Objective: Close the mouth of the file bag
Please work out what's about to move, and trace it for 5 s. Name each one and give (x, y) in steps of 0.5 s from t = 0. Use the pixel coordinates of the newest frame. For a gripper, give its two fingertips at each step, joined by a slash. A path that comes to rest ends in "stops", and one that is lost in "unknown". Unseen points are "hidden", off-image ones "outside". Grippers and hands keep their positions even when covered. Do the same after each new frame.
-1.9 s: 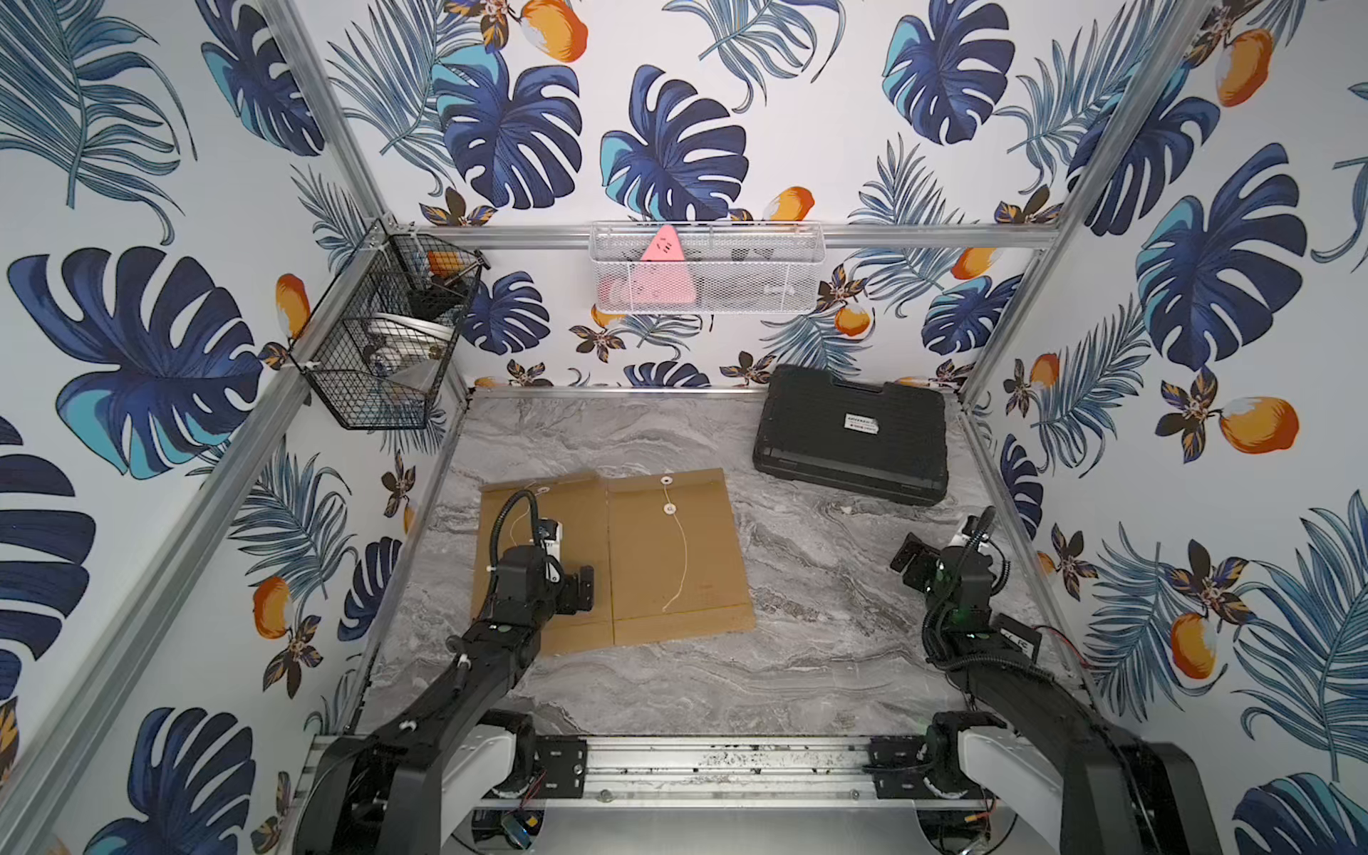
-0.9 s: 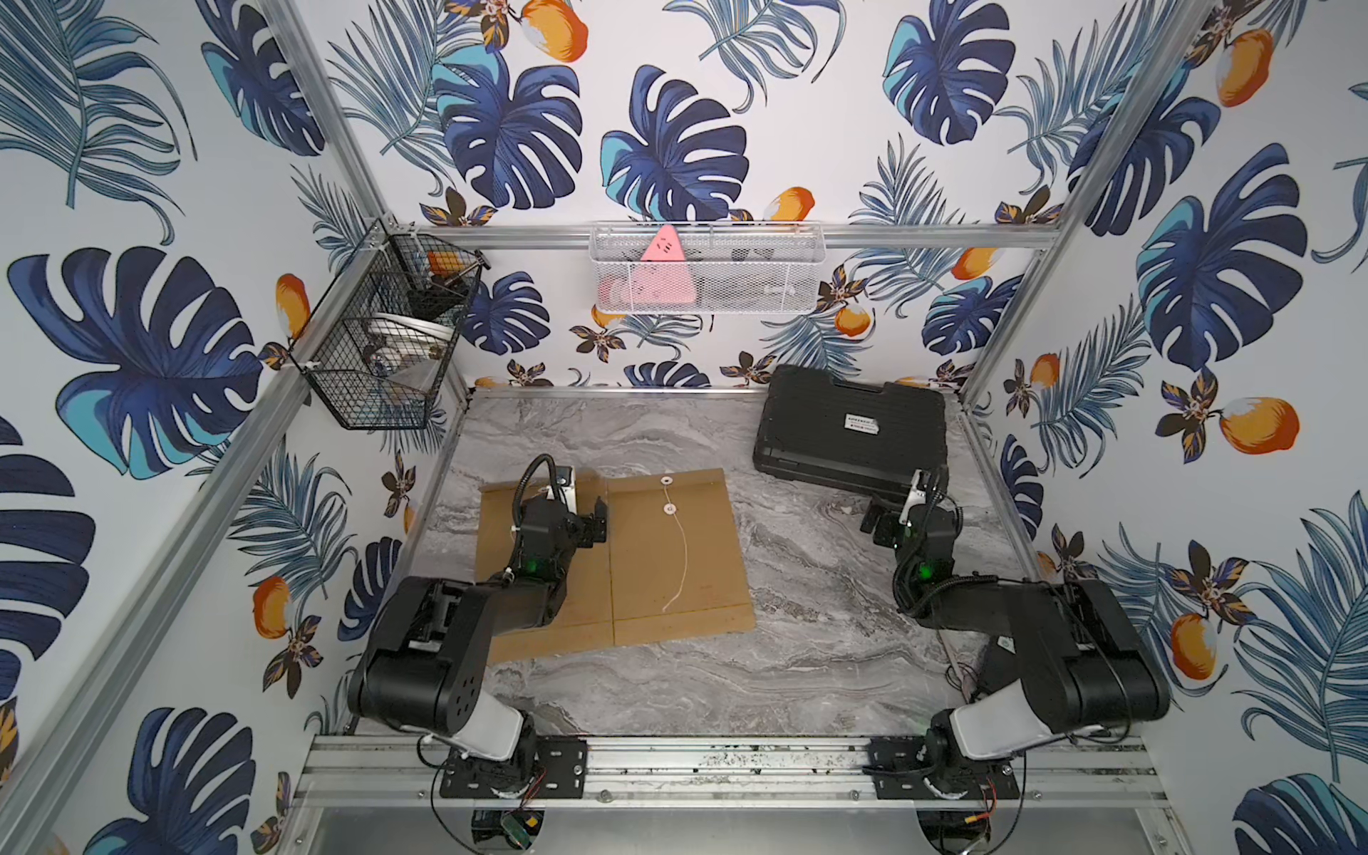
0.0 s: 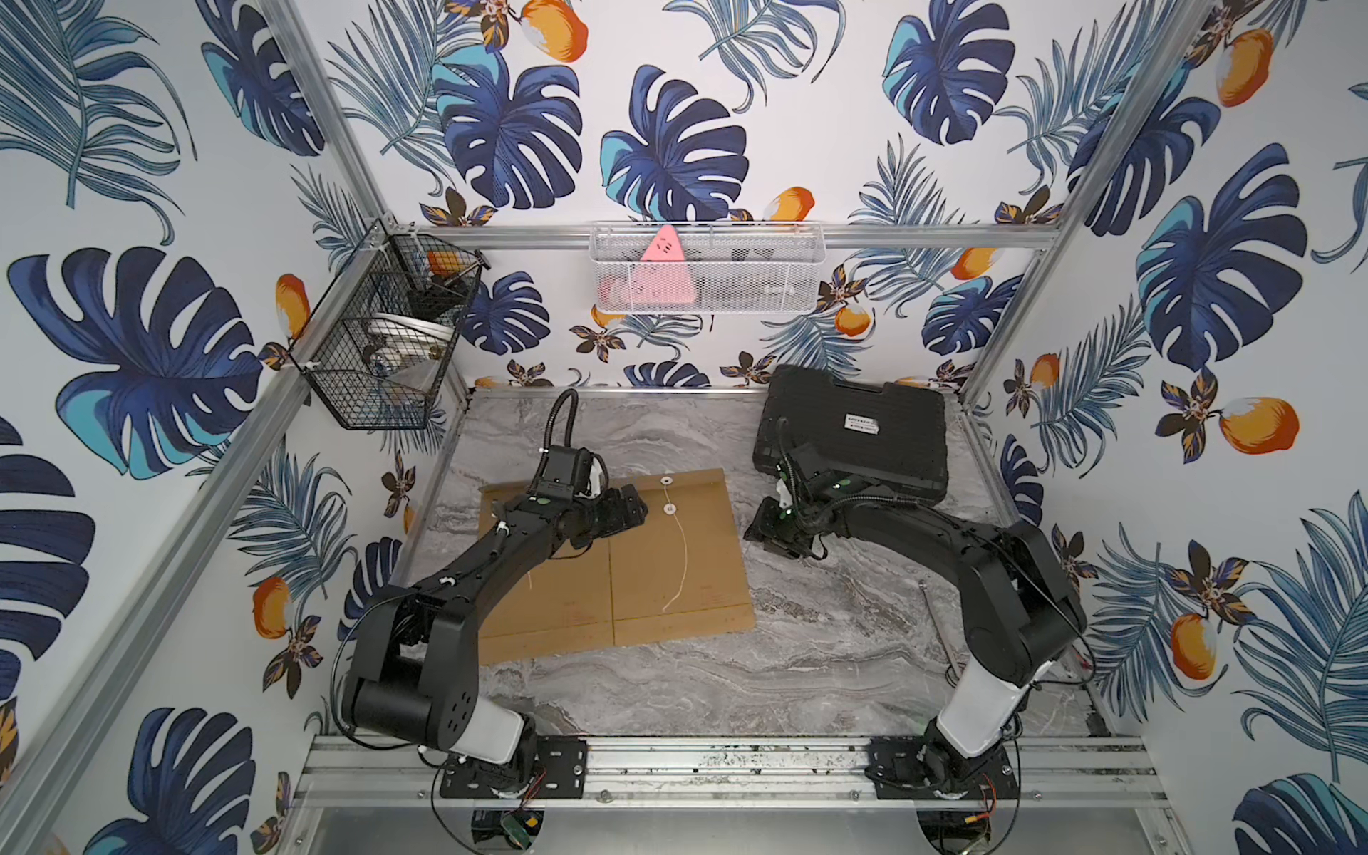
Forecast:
brown string-tie file bag: (678, 556) (676, 556) (666, 556) (659, 556) (664, 554) (677, 551) (680, 547) (672, 535) (677, 526) (671, 525) (666, 497)
robot's left gripper: (605, 526)/(646, 509) (619, 566)/(650, 550) (640, 563)/(665, 549) (650, 564)/(675, 548) (596, 567)/(633, 540) (620, 596)/(649, 577) (641, 590)/(665, 573) (614, 570)/(648, 546) (618, 581)/(642, 549) (630, 531)/(631, 530) (631, 495)/(632, 494)
robot's right gripper: (746, 536)/(765, 546) (726, 559)/(742, 569) (720, 554)/(729, 562) (723, 558)/(723, 558) (740, 530)/(744, 535) (720, 585)/(745, 601) (723, 585)/(737, 598) (727, 576)/(728, 576) (732, 561)/(732, 561) (734, 569)/(736, 572) (756, 504)/(769, 537)

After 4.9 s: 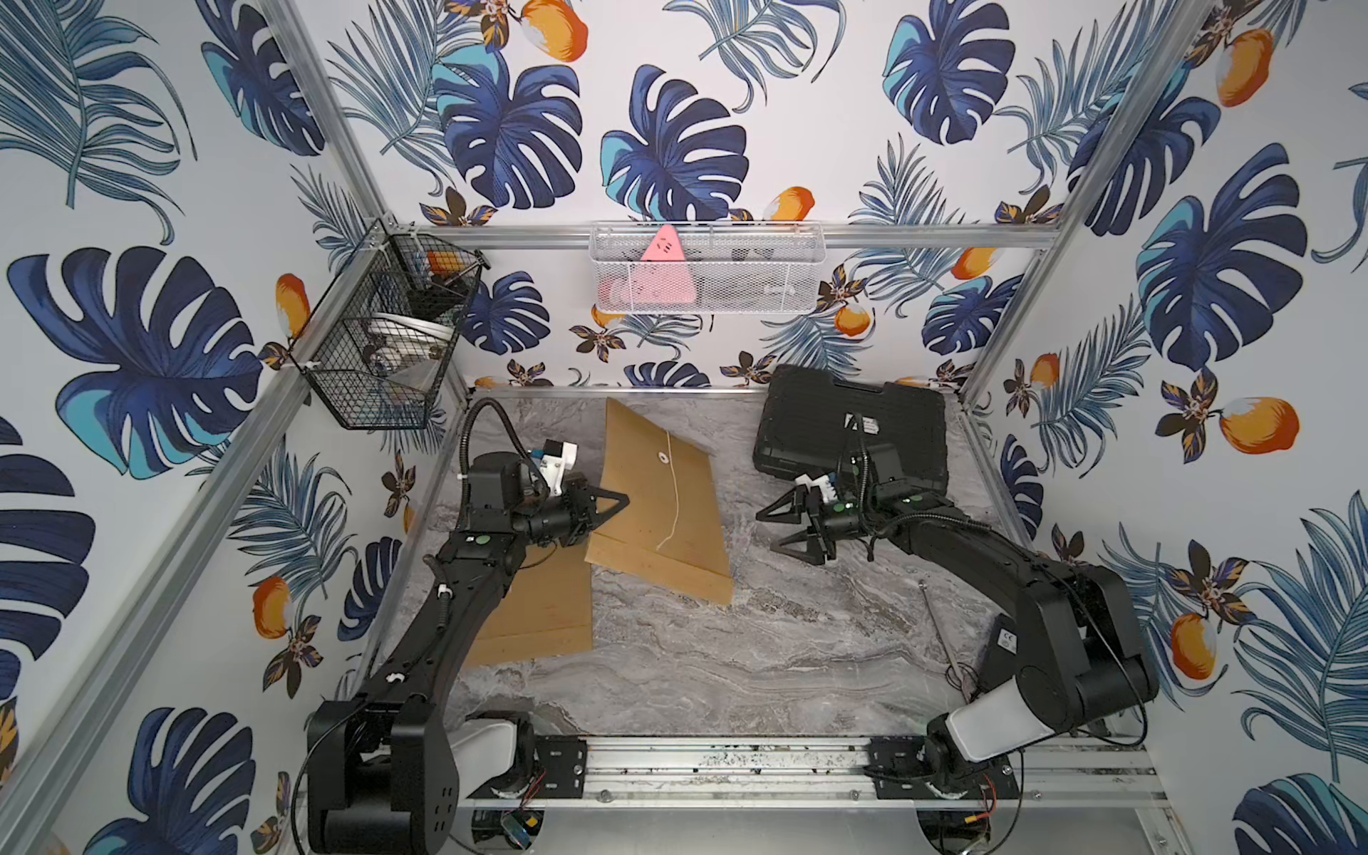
brown string-tie file bag: (660, 502) (690, 477) (716, 457) (723, 455) (719, 446) (704, 428) (705, 418) (732, 398) (744, 375) (741, 378) (735, 394)
robot's left gripper: (627, 501)/(628, 499) (657, 462)/(657, 462) (667, 461)/(669, 459) (661, 415)/(669, 408) (684, 413)/(684, 412) (667, 389)/(668, 389) (680, 392)/(681, 393) (718, 383)/(719, 384) (726, 379)/(727, 379) (717, 371)/(719, 373) (709, 369)/(710, 370)
robot's right gripper: (756, 518)/(769, 547) (744, 451)/(750, 483) (760, 438)/(760, 439) (773, 425)/(773, 425) (774, 426)/(771, 429) (803, 446)/(820, 463) (722, 512)/(745, 519) (719, 469)/(741, 473) (729, 443)/(753, 446) (733, 441)/(736, 441) (721, 476)/(725, 475)

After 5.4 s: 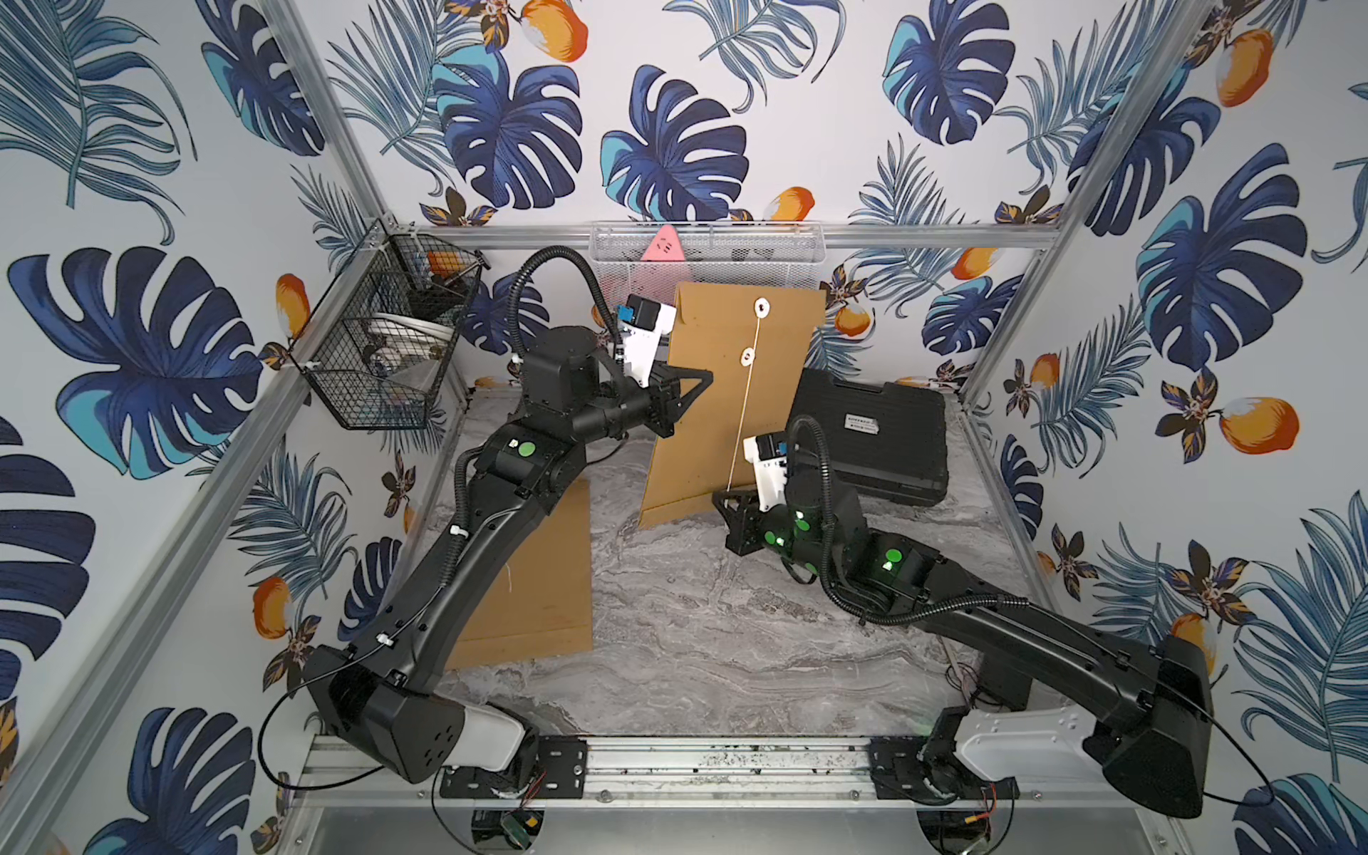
brown string-tie file bag: (731, 400) (736, 422) (752, 437) (762, 437) (752, 427) (736, 420) (730, 433) (727, 443) (727, 465) (730, 492) (740, 511)
robot's left gripper: (709, 375)/(710, 376) (712, 396)/(713, 397) (727, 417)/(728, 418) (732, 421)/(733, 422) (720, 411)/(720, 411) (702, 400)/(702, 401) (694, 402)/(694, 402) (693, 407)/(693, 407) (696, 427)/(696, 426) (707, 458)/(708, 457) (720, 478)/(720, 478)
robot's right gripper: (714, 498)/(715, 497) (698, 504)/(699, 504) (669, 524)/(669, 523) (684, 528)/(685, 527) (717, 524)/(717, 523) (764, 496)/(764, 496) (806, 466)/(806, 465) (826, 440)/(827, 440) (833, 409)/(834, 409) (830, 386)/(831, 386) (822, 376)/(823, 376)

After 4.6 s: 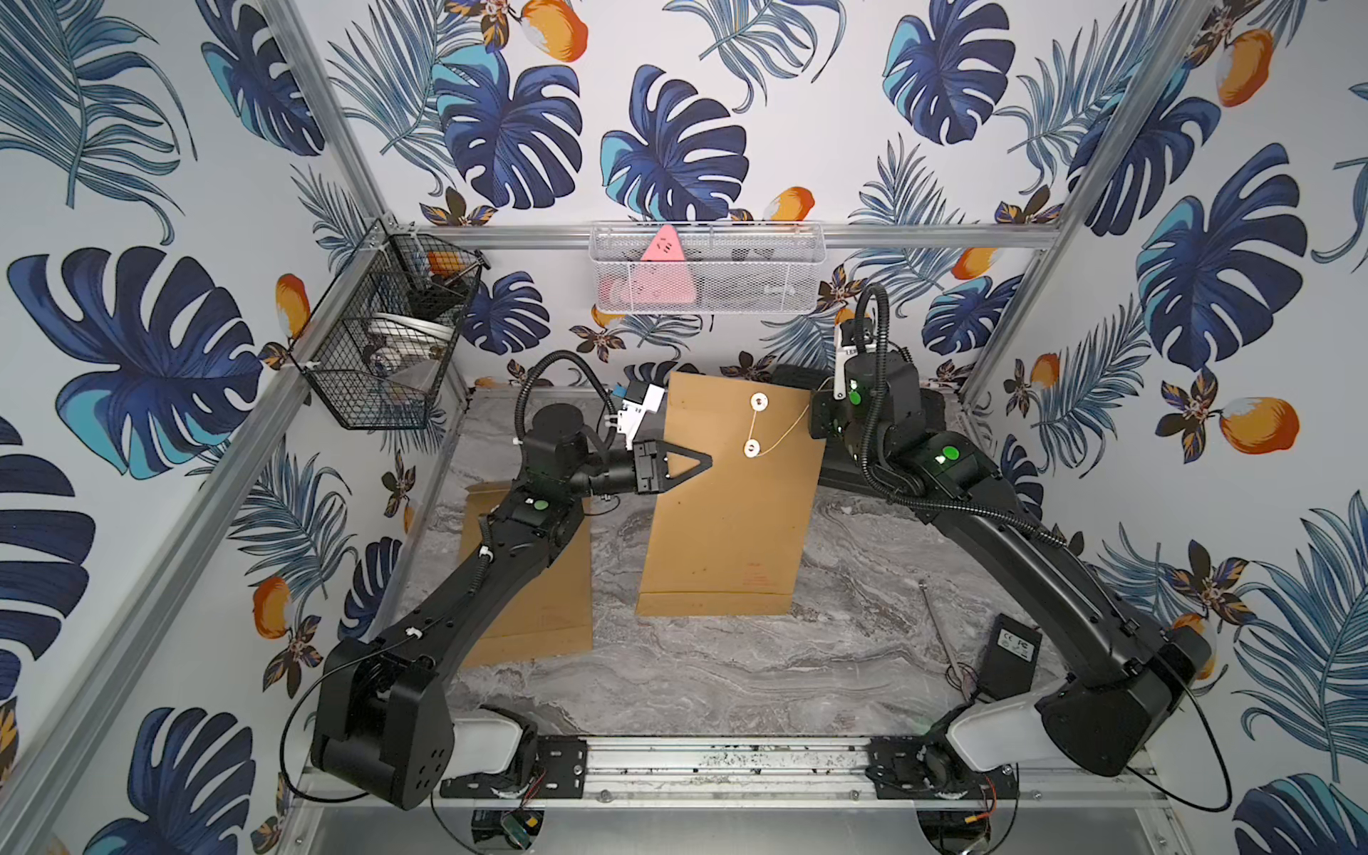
brown string-tie file bag: (731, 498) (742, 514) (748, 524) (745, 524) (742, 519) (738, 506) (735, 496) (736, 491) (737, 490) (734, 497) (728, 500)
robot's left gripper: (710, 462)/(711, 462) (721, 479)/(722, 479) (729, 489)/(729, 489) (732, 494)/(732, 494) (730, 489)/(731, 489) (724, 471)/(725, 471) (725, 463)/(726, 463) (727, 460)/(727, 460) (726, 454)/(726, 454) (725, 461)/(726, 461) (714, 466)/(715, 466)
robot's right gripper: (831, 382)/(831, 382) (820, 376)/(821, 376) (807, 376)/(808, 376) (767, 389)/(768, 389) (740, 417)/(741, 417) (762, 455)/(763, 455) (769, 467)/(769, 467) (771, 466)/(775, 466) (778, 458)/(778, 458) (791, 443)/(791, 443) (804, 442)/(804, 442)

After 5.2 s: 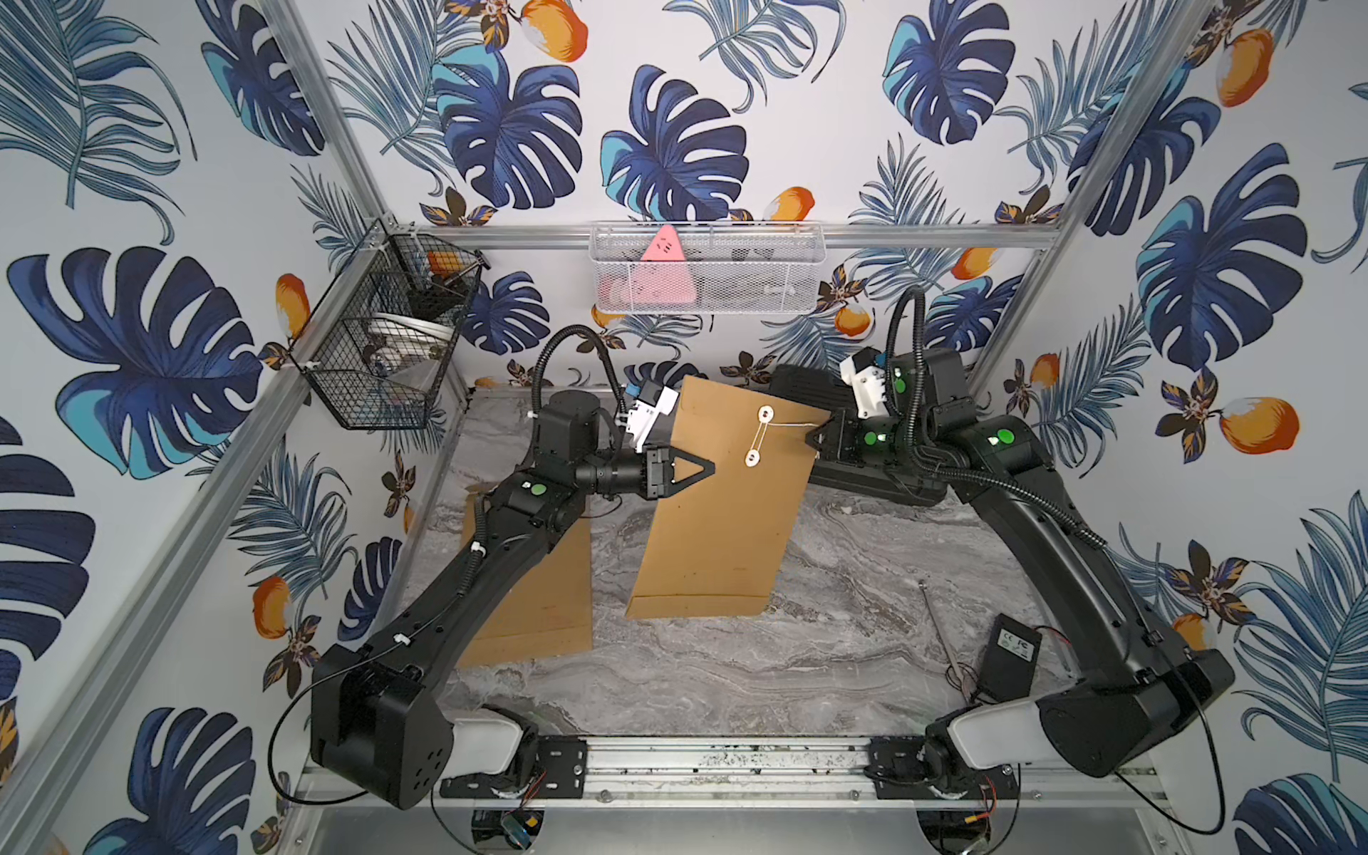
brown string-tie file bag: (725, 500) (727, 511) (733, 528) (727, 542) (725, 542) (731, 534) (729, 529) (725, 516) stops
robot's left gripper: (712, 468)/(713, 468) (715, 480)/(716, 480) (725, 497)/(726, 497) (724, 508)/(725, 508) (722, 509)/(723, 509) (723, 498)/(724, 499) (723, 496)/(724, 496) (719, 485)/(720, 485) stops
robot's right gripper: (808, 438)/(808, 438) (814, 432)/(815, 432) (793, 427)/(794, 427) (765, 436)/(766, 436) (769, 443)/(770, 443) (778, 446)/(779, 446) (750, 453)/(751, 453) (751, 481)/(762, 483) (760, 475)/(768, 477) (770, 479)/(771, 479) (792, 452)/(792, 452)

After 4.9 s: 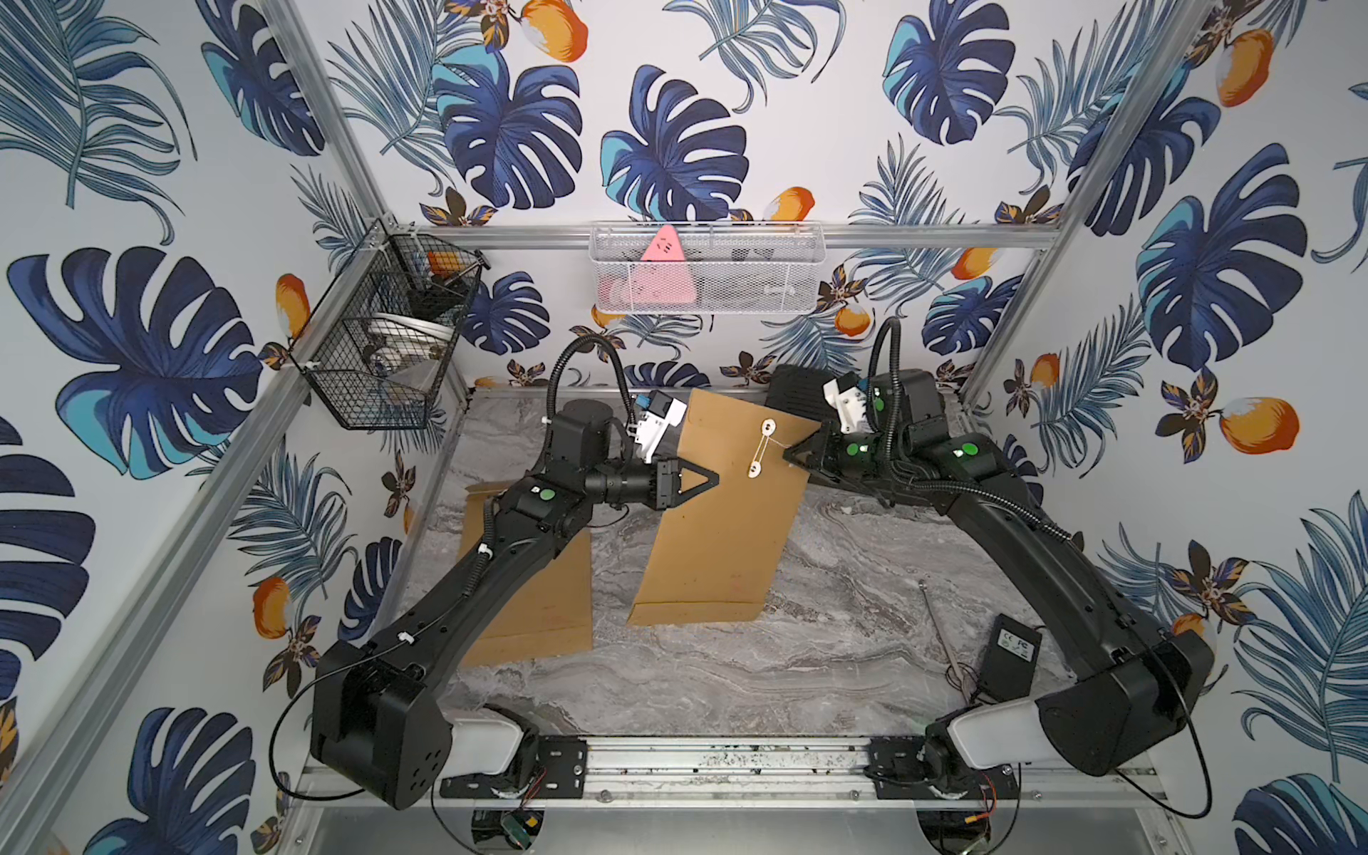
brown string-tie file bag: (725, 509) (728, 519) (732, 530) (726, 522) (714, 502) (787, 547) (859, 592) stops
robot's left gripper: (716, 479)/(717, 479) (716, 483)/(717, 483) (723, 494)/(724, 495) (722, 493)/(723, 493) (699, 465)/(700, 465) (772, 541)/(773, 540) (820, 547)/(824, 546) (730, 552)/(777, 555) (563, 514)/(612, 496) (515, 551)/(557, 520) (526, 582)/(561, 548)
robot's right gripper: (785, 455)/(785, 455) (798, 447)/(799, 447) (776, 434)/(776, 434) (749, 460)/(751, 460) (770, 479)/(788, 486) (837, 433)/(858, 444) (837, 439)/(858, 450) (814, 437)/(840, 453) (711, 524)/(727, 533) (616, 580)/(630, 588) (580, 601)/(593, 610)

